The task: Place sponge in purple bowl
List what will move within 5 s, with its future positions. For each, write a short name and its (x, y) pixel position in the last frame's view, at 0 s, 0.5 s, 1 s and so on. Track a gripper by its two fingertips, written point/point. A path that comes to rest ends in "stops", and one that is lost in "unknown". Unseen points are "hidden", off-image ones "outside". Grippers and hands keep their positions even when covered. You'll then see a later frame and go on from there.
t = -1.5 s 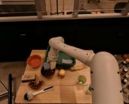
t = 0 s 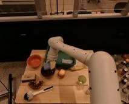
blue sponge: (47, 66) (47, 66) (47, 67) (48, 69) (48, 71) stops
robot's right gripper: (49, 67)/(49, 67) (50, 68)/(48, 66) (52, 71)/(46, 63) (52, 72)/(46, 63) stops

